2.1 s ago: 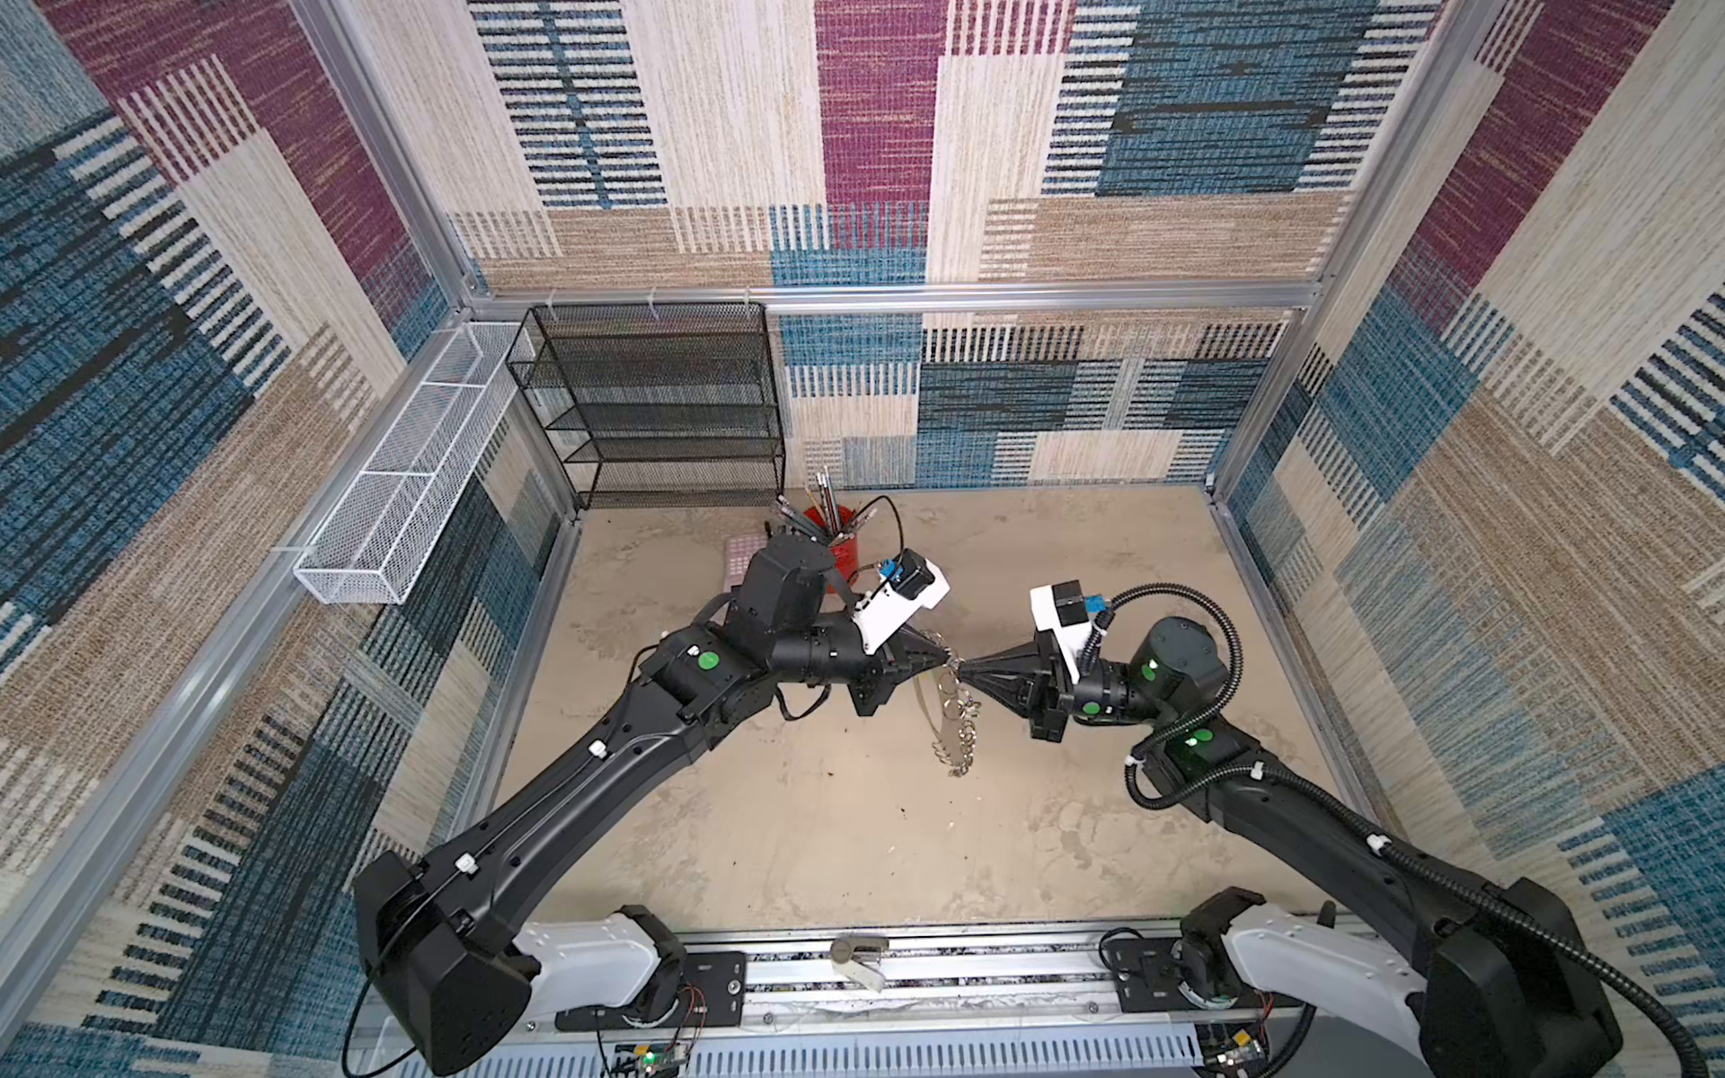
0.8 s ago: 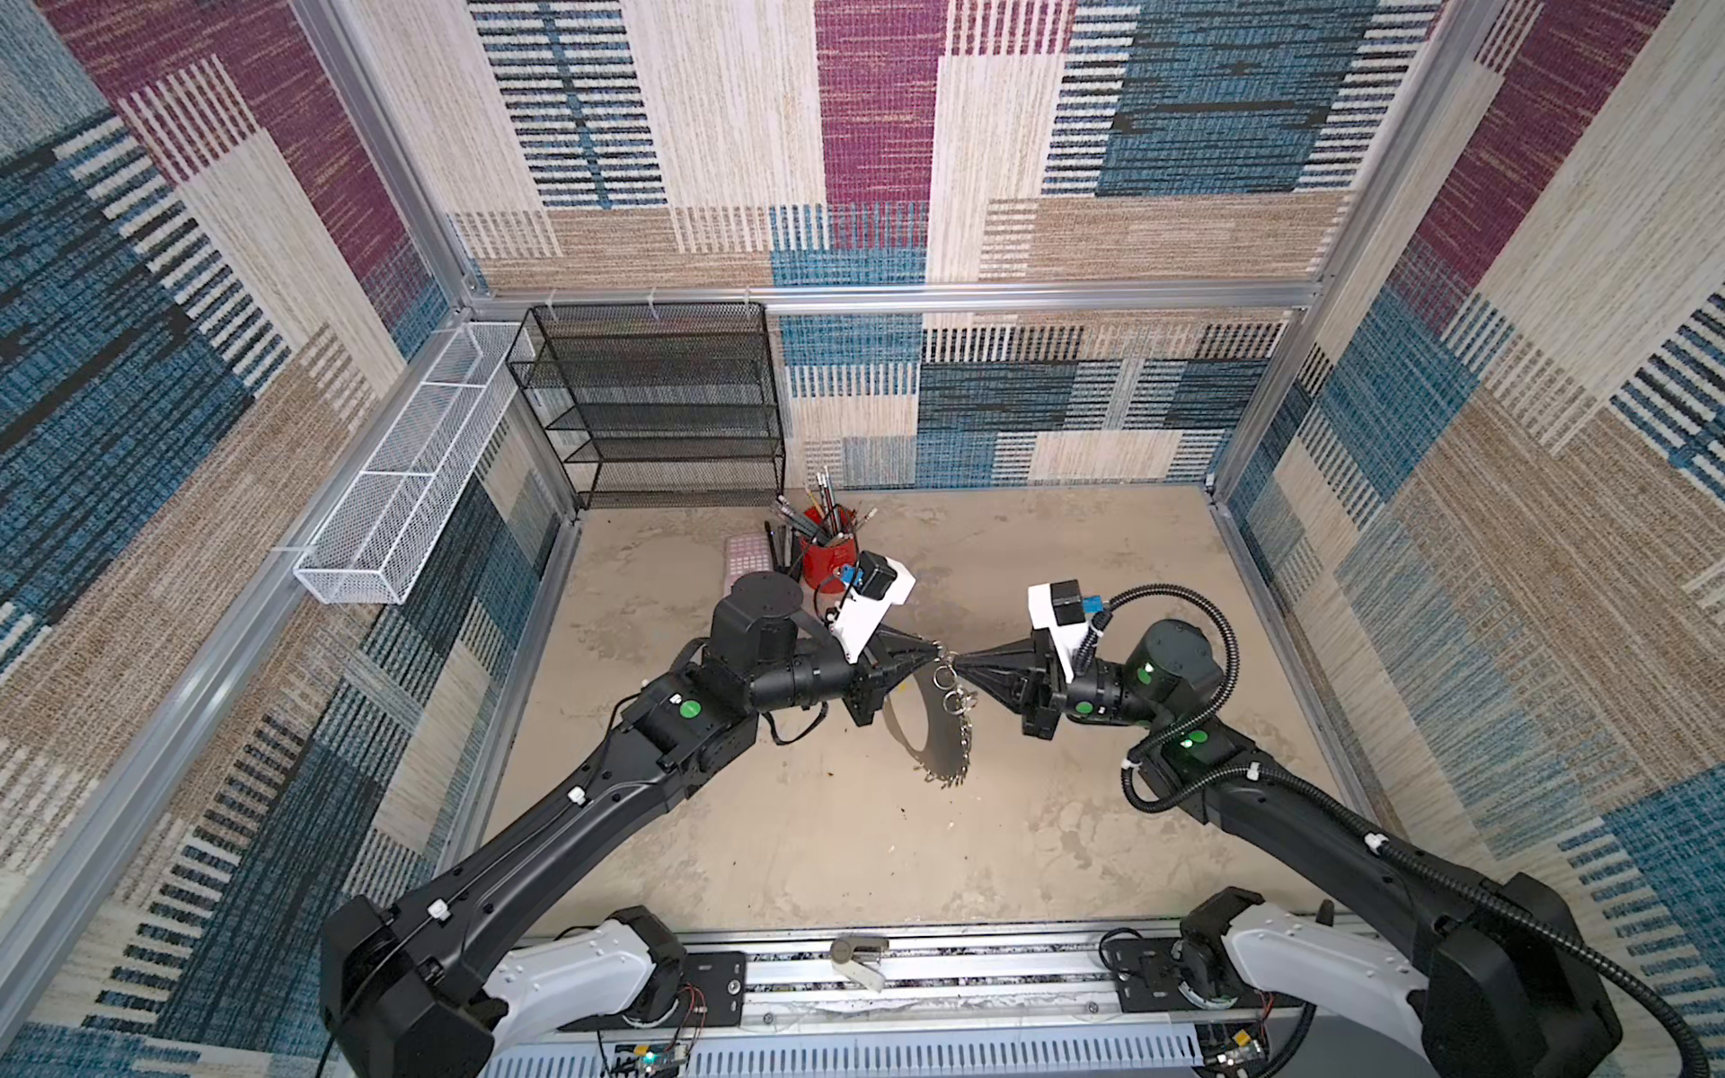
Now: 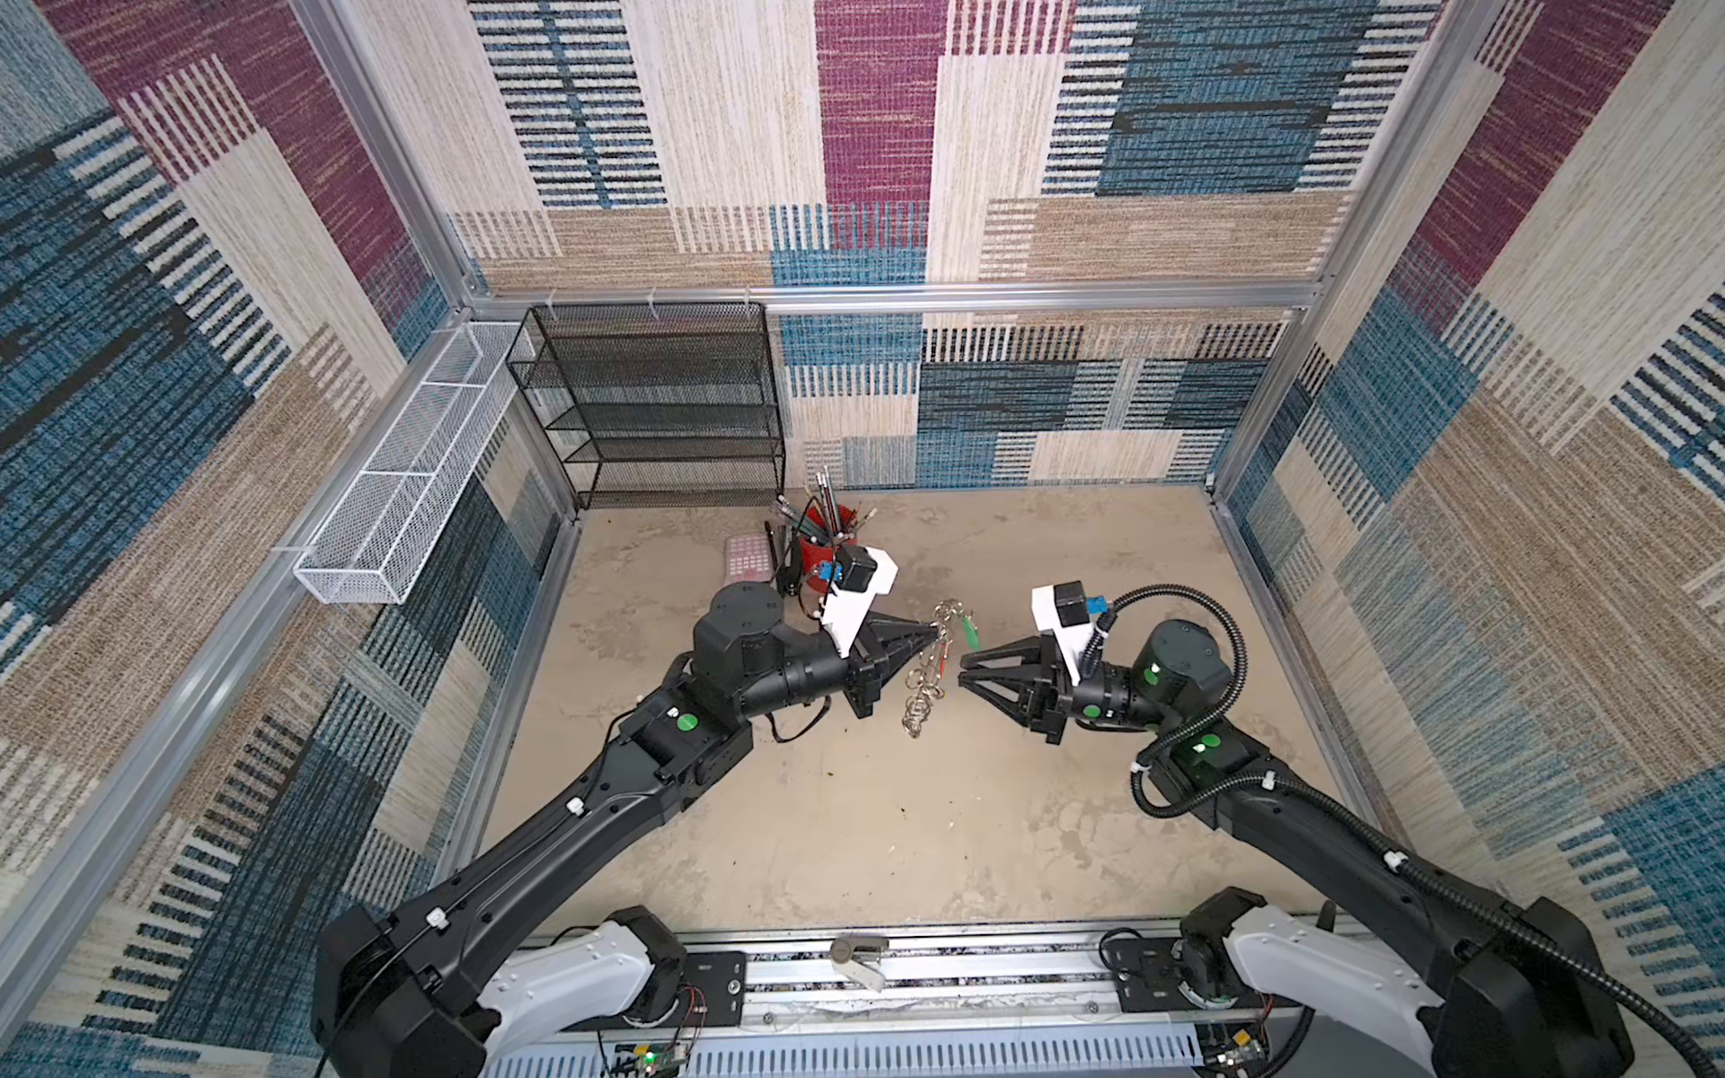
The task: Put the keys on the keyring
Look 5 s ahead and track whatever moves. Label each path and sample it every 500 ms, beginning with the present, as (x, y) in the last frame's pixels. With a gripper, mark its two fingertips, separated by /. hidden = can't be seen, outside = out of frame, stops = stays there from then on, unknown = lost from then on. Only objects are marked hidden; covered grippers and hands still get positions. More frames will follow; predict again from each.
metal keyring plate with rings: (930, 668) (943, 697) (952, 706) (953, 700) (940, 701) (945, 706) (939, 705) stops
key with green tag: (968, 628) hidden hidden (969, 671) (980, 691) (978, 698) hidden hidden (970, 693) stops
left gripper: (938, 628)/(938, 633) (946, 648)/(946, 654) stops

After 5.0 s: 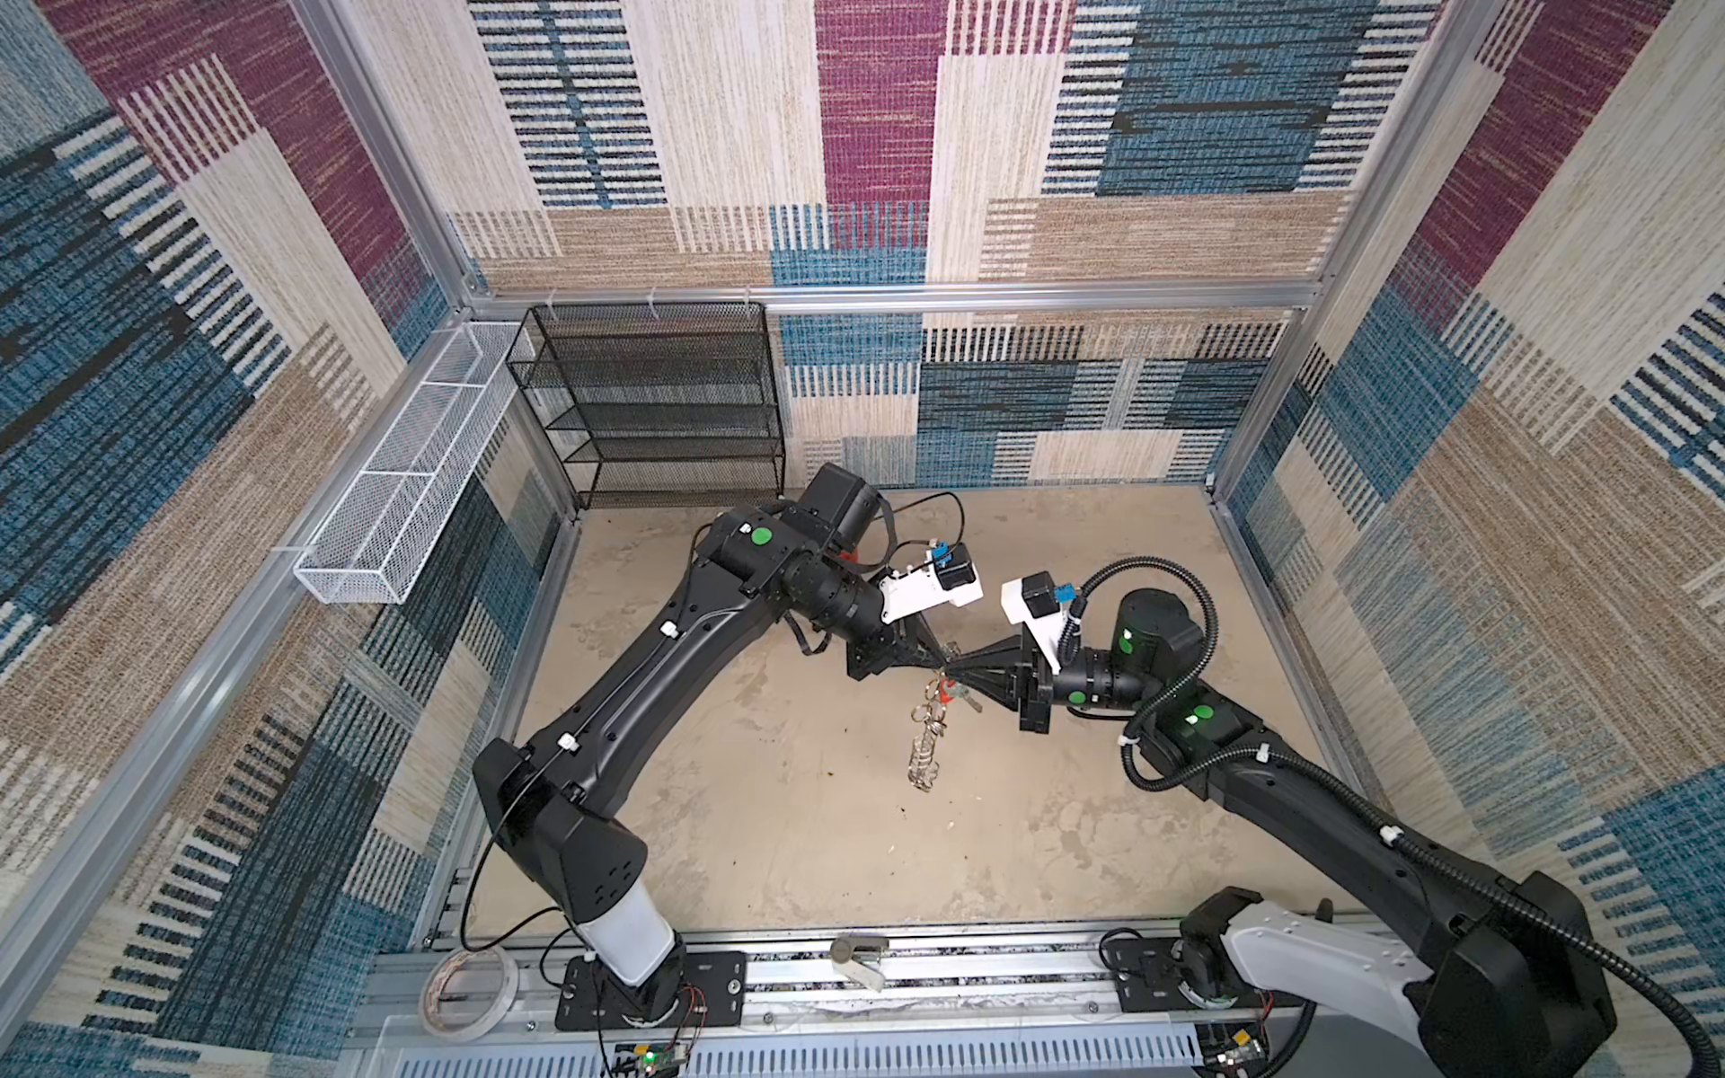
metal keyring plate with rings: (933, 714) (938, 711) (946, 724) (954, 736) (965, 733) (965, 725) stops
right gripper: (943, 663)/(943, 668) (946, 663)/(946, 668) (953, 651)/(951, 666) (960, 639)/(957, 663) (960, 649)/(957, 671) (953, 660)/(953, 671) (954, 663)/(954, 671) (948, 661)/(948, 669) (965, 643)/(962, 658) (978, 626)/(973, 648) (955, 633)/(950, 657)

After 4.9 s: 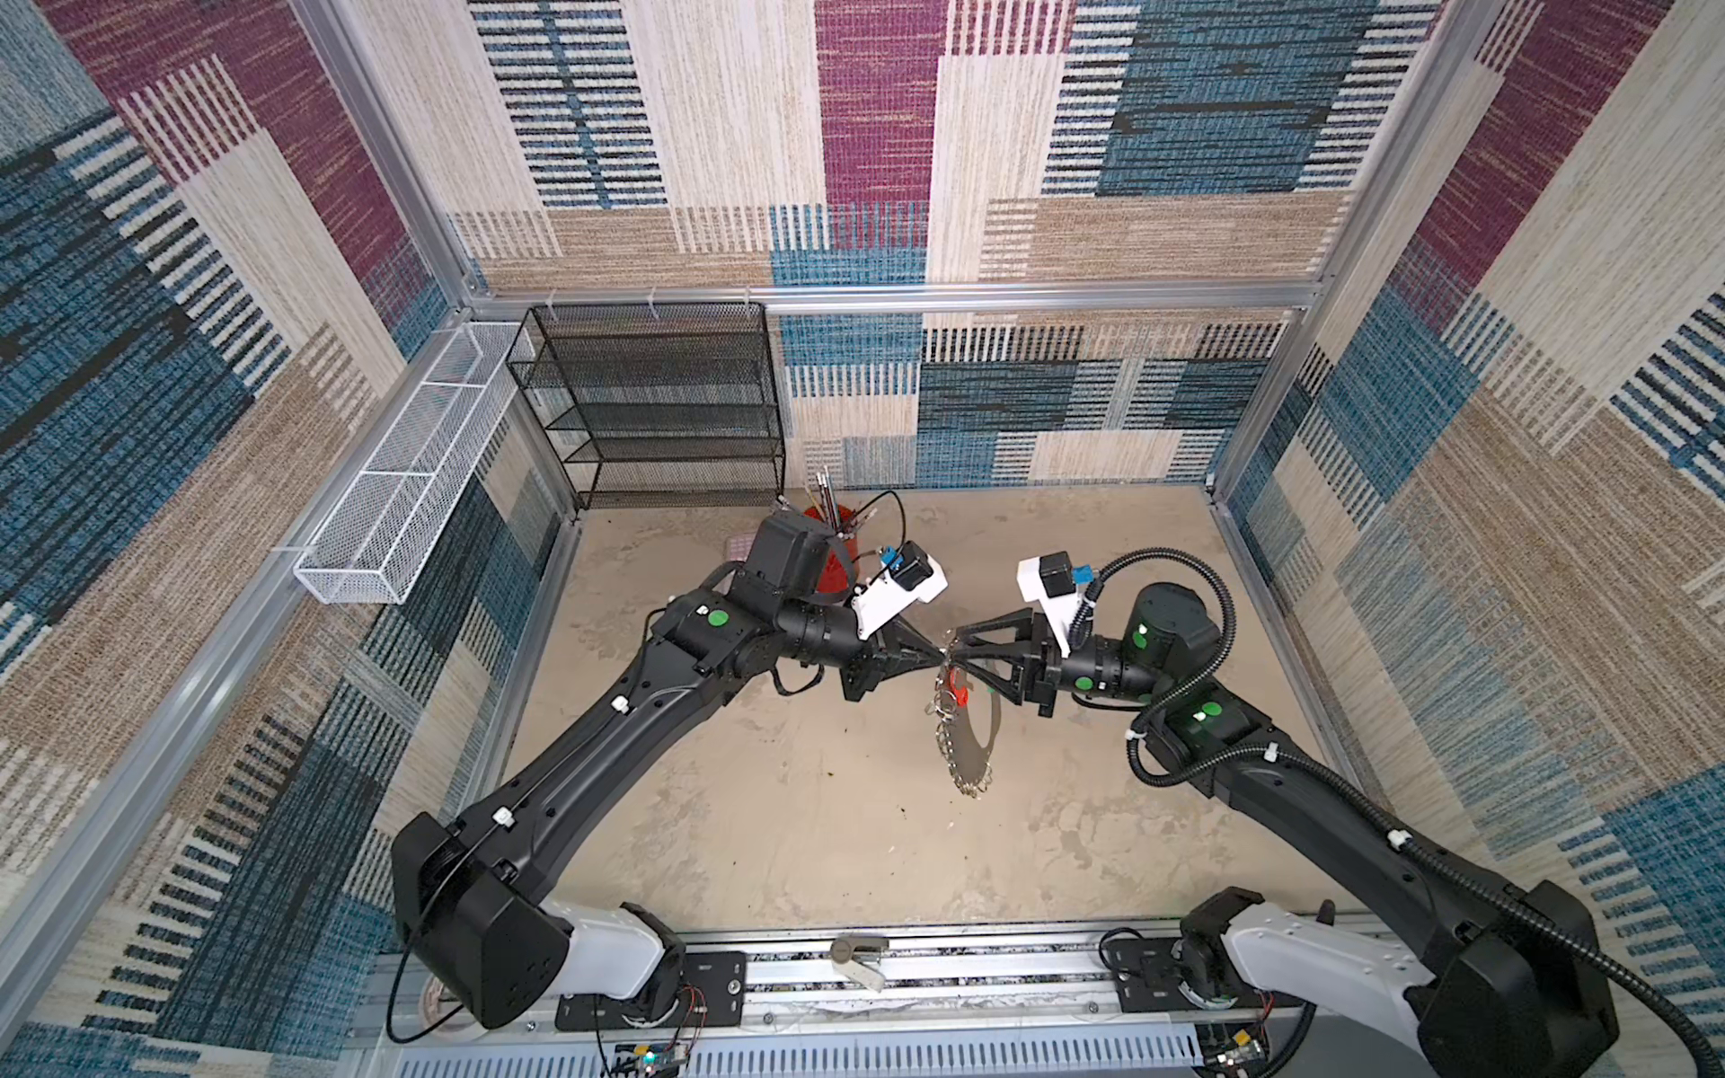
metal keyring plate with rings: (965, 717) (962, 722) (957, 733) (949, 740) (923, 720) stops
left gripper: (946, 655)/(946, 660) (943, 660)/(943, 666) (941, 663)/(941, 668) (941, 663)/(941, 668) (932, 654)/(930, 673) (926, 663)/(926, 688) (921, 676)/(924, 707) (916, 690)/(922, 725) (927, 670)/(930, 707) (937, 651)/(937, 688) (924, 652)/(924, 675)
right gripper: (957, 631)/(952, 655) (949, 641)/(946, 663) (938, 660)/(938, 668) stops

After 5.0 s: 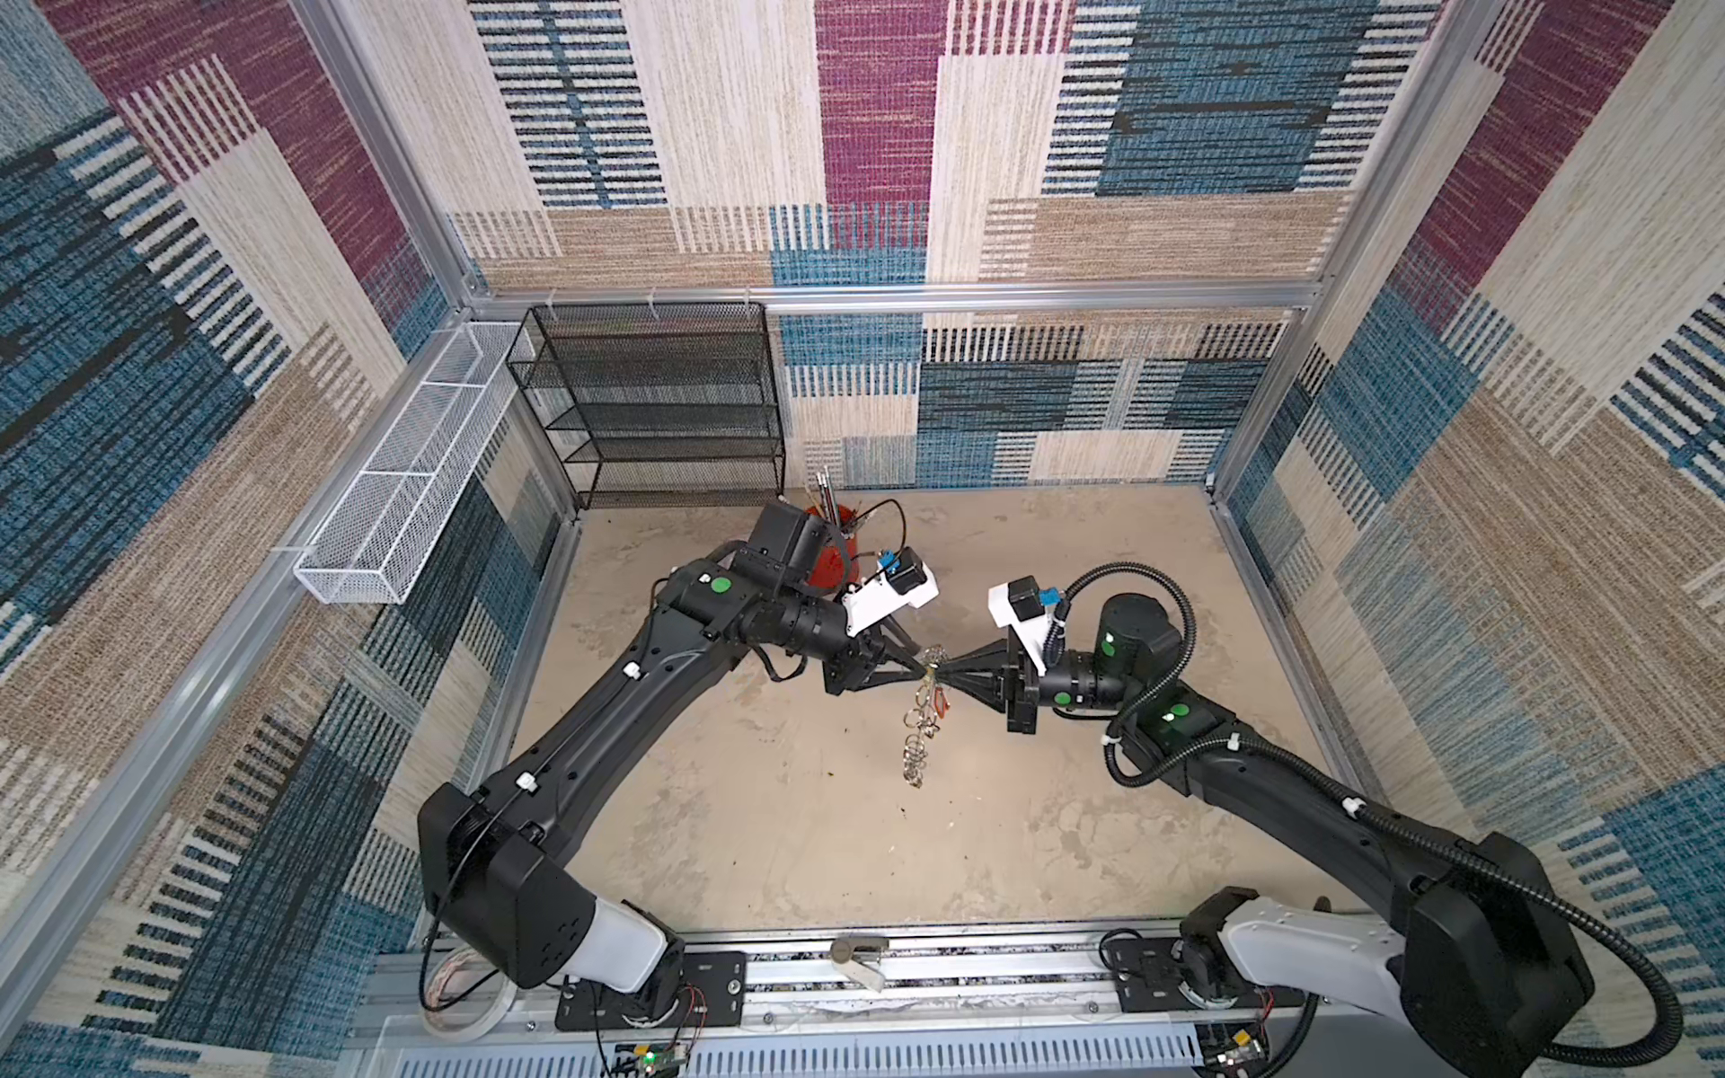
key with red tag: (941, 701) (942, 700) (943, 698) (939, 695) (943, 685) (947, 675) stops
right gripper: (935, 666)/(935, 674) (936, 667)/(936, 674) (938, 668)/(938, 674) (952, 650)/(951, 669) stops

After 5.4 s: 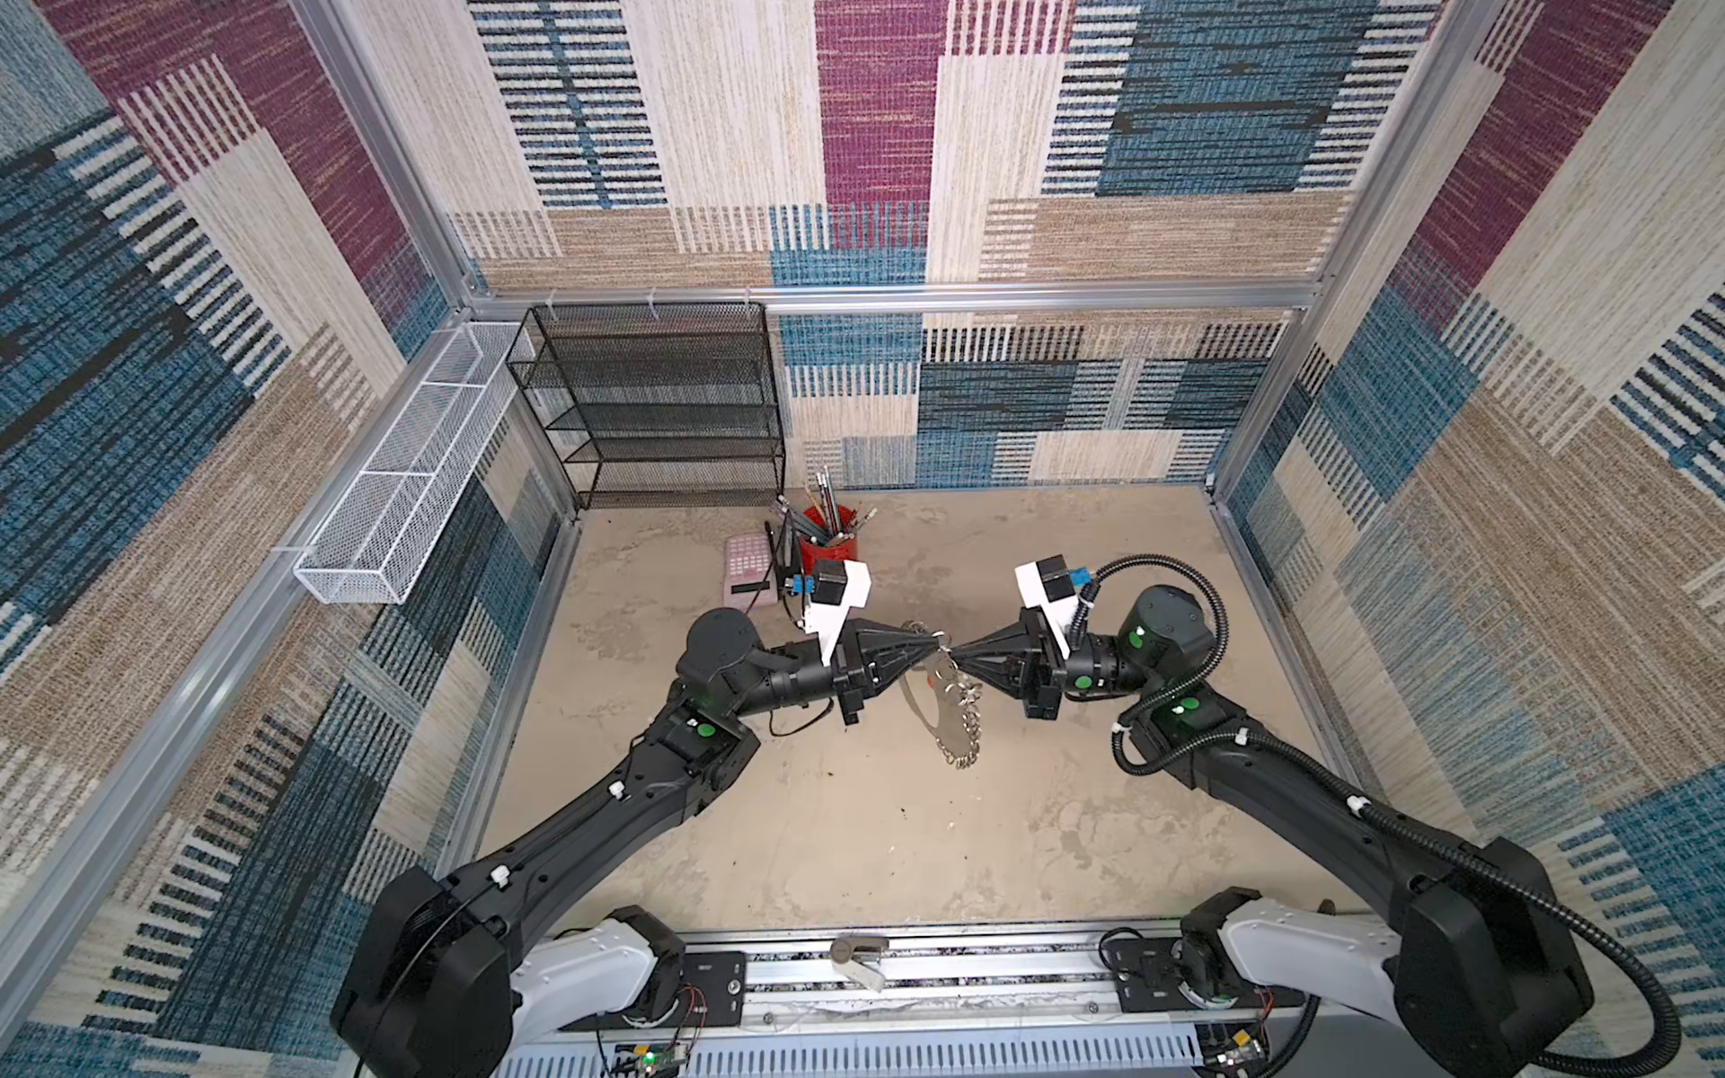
metal keyring plate with rings: (946, 698) (943, 706) (935, 711) (943, 706) (934, 717) (928, 725) (920, 735) (912, 763) (907, 771) (907, 770) (920, 759)
key with red tag: (946, 668) (933, 676) (952, 663) (952, 668) (952, 680) (952, 692) (952, 690) (951, 702) (955, 726) stops
left gripper: (941, 639)/(941, 644) (949, 647)/(949, 652) (933, 658)/(933, 663) (941, 655)/(941, 660) (933, 663)/(933, 668) (926, 674)/(926, 680) (917, 682)/(917, 687) (907, 709)/(907, 714) (899, 724)/(899, 730) (904, 718)/(904, 723) (915, 702)/(915, 707)
right gripper: (949, 649)/(949, 655) (952, 649)/(952, 658) (960, 644)/(960, 649) (960, 649)/(960, 658) (961, 666)/(961, 673) (962, 675)/(962, 681) (962, 672)/(962, 680) (959, 685)/(959, 691) (963, 709)/(963, 717) (976, 680)/(976, 692) (963, 651)/(962, 679)

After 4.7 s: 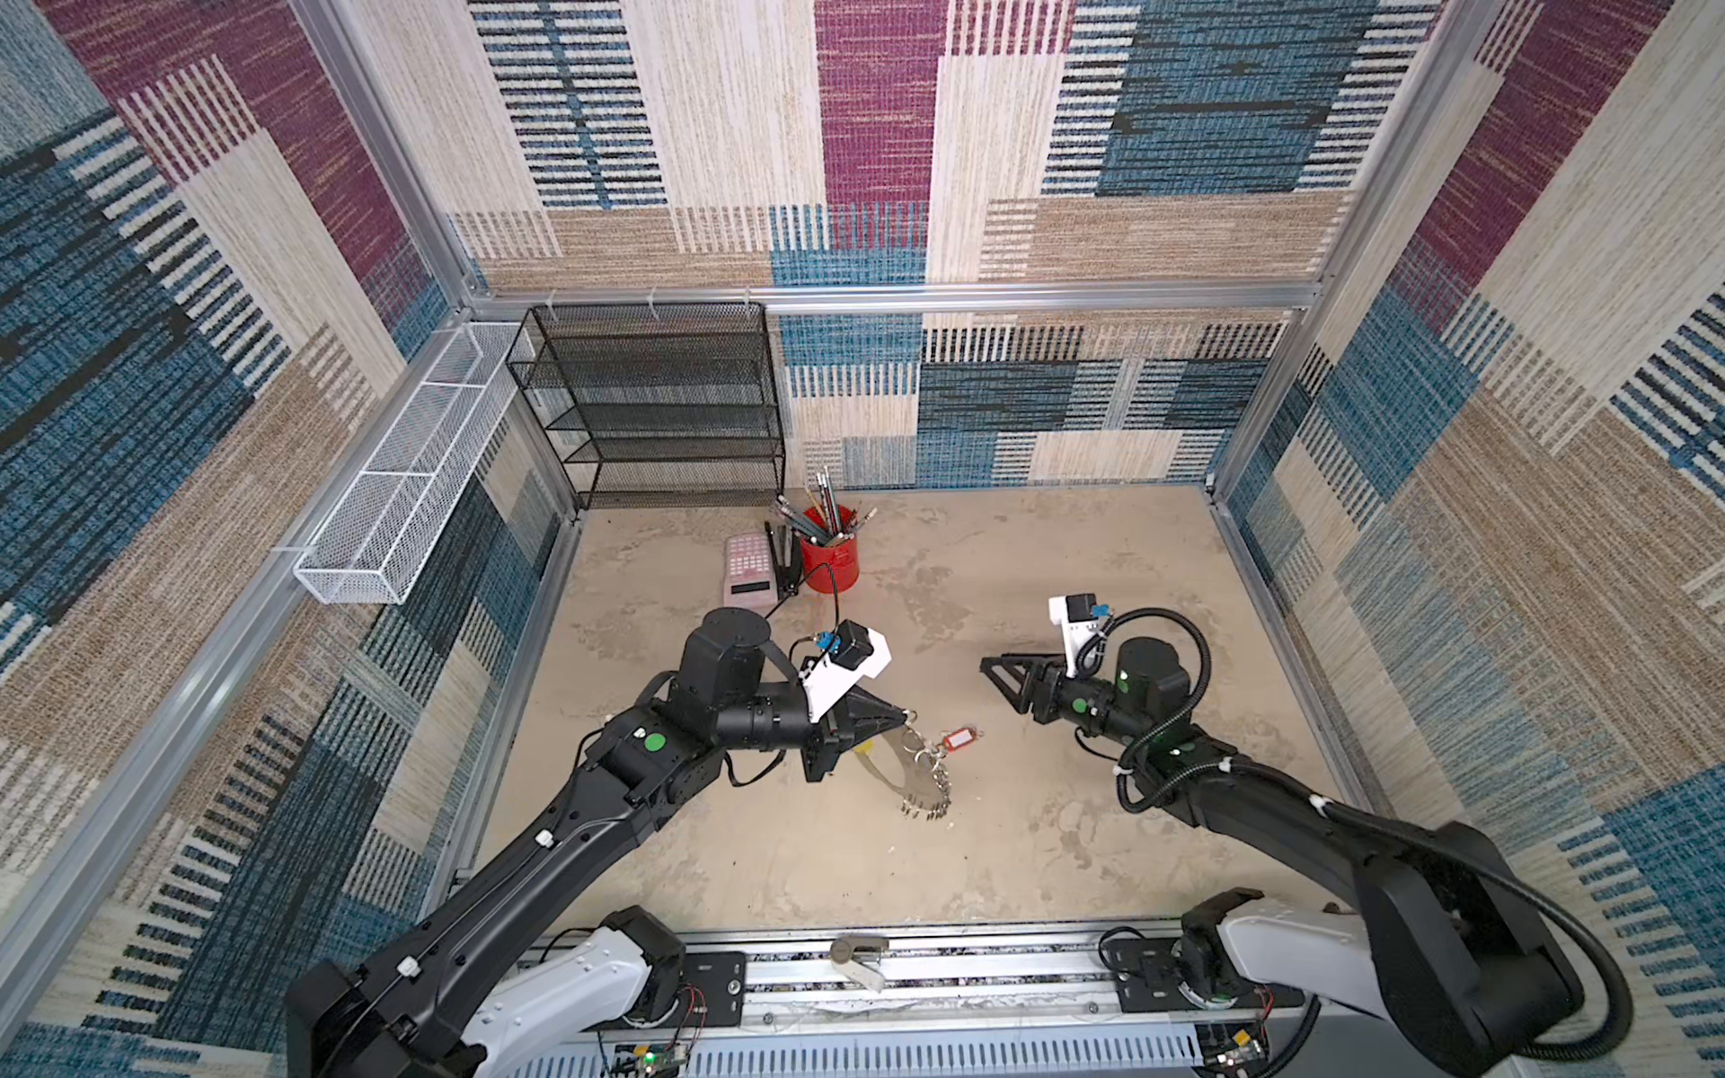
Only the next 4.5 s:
key with yellow tag: (862, 747) (887, 728) (875, 741) (880, 731) (896, 704) (898, 696) (900, 698) hidden hidden hidden
left gripper: (908, 711)/(908, 717) (919, 695)/(919, 701) (910, 711)/(910, 716) (908, 706)/(908, 711) (900, 697)/(900, 707) (873, 693)/(883, 719) (891, 688)/(894, 709) (908, 695)/(908, 703) stops
right gripper: (981, 658)/(981, 671) (952, 647)/(949, 685) (918, 680)/(920, 705) (909, 700)/(909, 709) (910, 697)/(910, 704) (911, 688)/(911, 696) (909, 687)/(909, 693) (906, 687)/(906, 693) (906, 687)/(906, 693) (926, 642)/(930, 672)

